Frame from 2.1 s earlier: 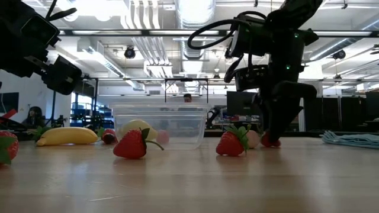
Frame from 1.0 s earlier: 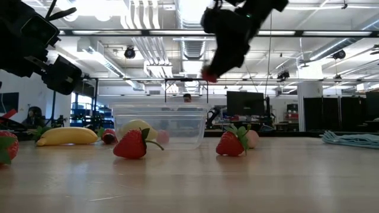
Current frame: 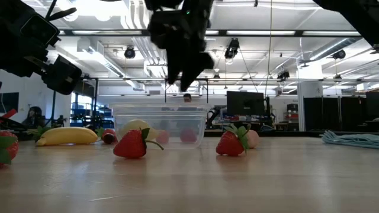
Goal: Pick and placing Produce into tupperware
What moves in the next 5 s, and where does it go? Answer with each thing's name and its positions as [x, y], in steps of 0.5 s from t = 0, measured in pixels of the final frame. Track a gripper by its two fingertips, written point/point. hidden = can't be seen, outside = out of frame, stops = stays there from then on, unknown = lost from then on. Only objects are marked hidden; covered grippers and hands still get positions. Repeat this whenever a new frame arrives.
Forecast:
small red fruit: hidden hidden hidden hidden hidden hidden hidden hidden hidden [206, 84] [192, 103]
robot's right gripper: [172, 81]/[183, 89] [209, 86]/[217, 88] [231, 75]/[241, 82] [249, 103]/[267, 109] [244, 121]/[265, 125] [235, 132]/[254, 136] [229, 140]/[248, 144] [230, 140]/[246, 143] [231, 139]/[243, 142] [208, 99]/[217, 102] [166, 82]/[175, 87]

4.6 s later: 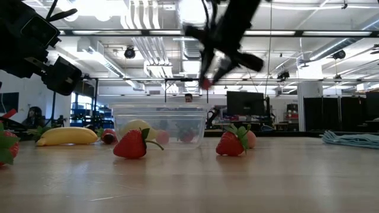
small red fruit: [206, 84] [188, 108] [170, 132] [174, 135] stops
robot's right gripper: [199, 83]/[208, 87] [156, 93]/[168, 98] [173, 73]/[190, 78] [229, 92]/[240, 92] [247, 92]/[261, 97] [255, 87]/[266, 93] [260, 112]/[264, 117] [241, 111]/[243, 117] [241, 114]/[237, 115] [247, 120]/[243, 121] [242, 123]/[239, 123]

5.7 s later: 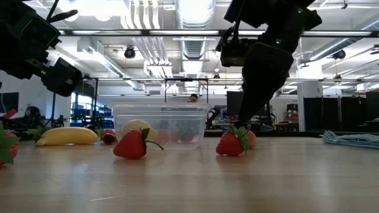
pink peach: [247, 139] [247, 139] [247, 139] [247, 139] hidden hidden hidden [228, 105] [192, 108] [177, 119] [191, 135]
robot's right gripper: [237, 121]/[238, 123] [237, 123]/[238, 124] [243, 125]/[241, 127] [248, 128]/[244, 128] [247, 138]/[242, 135] [232, 144]/[230, 140] [238, 148]/[235, 144] [232, 131]/[233, 130] [184, 81]/[186, 86] [161, 96]/[167, 98] [211, 82]/[209, 88]

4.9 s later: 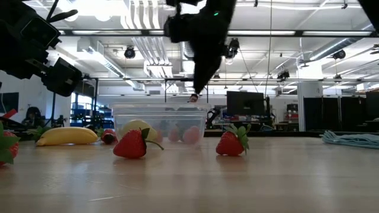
leafy red strawberry: [232, 143] [232, 143] [231, 143] [231, 143] [234, 134] [241, 111] [205, 82] [172, 108] [168, 134] stops
robot's right gripper: [195, 87]/[196, 91] [258, 95]/[247, 101] [240, 125]/[232, 125] [235, 150]/[228, 145] [222, 146]/[219, 141] [236, 141]/[234, 138] [196, 52]/[199, 57] [164, 75]/[173, 82] [204, 70]/[199, 77] [195, 60]/[189, 68] [167, 45]/[176, 58]

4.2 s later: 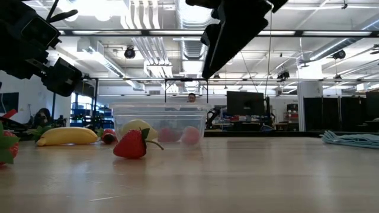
robot's left gripper: [70, 81]/[41, 63] [70, 81]/[41, 63] [70, 81]/[41, 63] [70, 81]/[41, 63] [70, 81]/[41, 63] [70, 81]/[41, 63] [70, 81]/[41, 63] [70, 81]/[41, 63] [70, 81]/[41, 63] [70, 80]/[41, 63] [76, 60]/[52, 33]
robot's right gripper: [210, 70]/[203, 77] [186, 51]/[181, 61] [164, 47]/[178, 65] [145, 27]/[161, 62] [137, 81]/[145, 90] [113, 86]/[126, 93] [120, 97]/[130, 100] [115, 92]/[128, 99] [119, 2]/[138, 25] outside outside

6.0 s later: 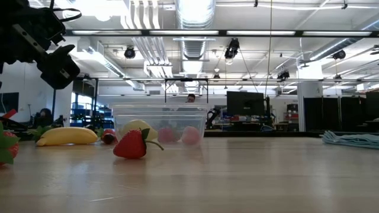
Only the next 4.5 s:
robot's left gripper: [73, 55]/[50, 25] [73, 57]/[50, 29] [74, 62]/[49, 36] [74, 61]/[49, 35] [87, 63]/[64, 44] [81, 46]/[87, 30] [118, 18]/[130, 16] [74, 73]/[85, 79] [74, 98]/[73, 104] [77, 108]/[72, 114]
robot's right gripper: outside outside/[264, 5] outside/[301, 11] [336, 28]/[316, 45] [312, 44]/[304, 56] stops

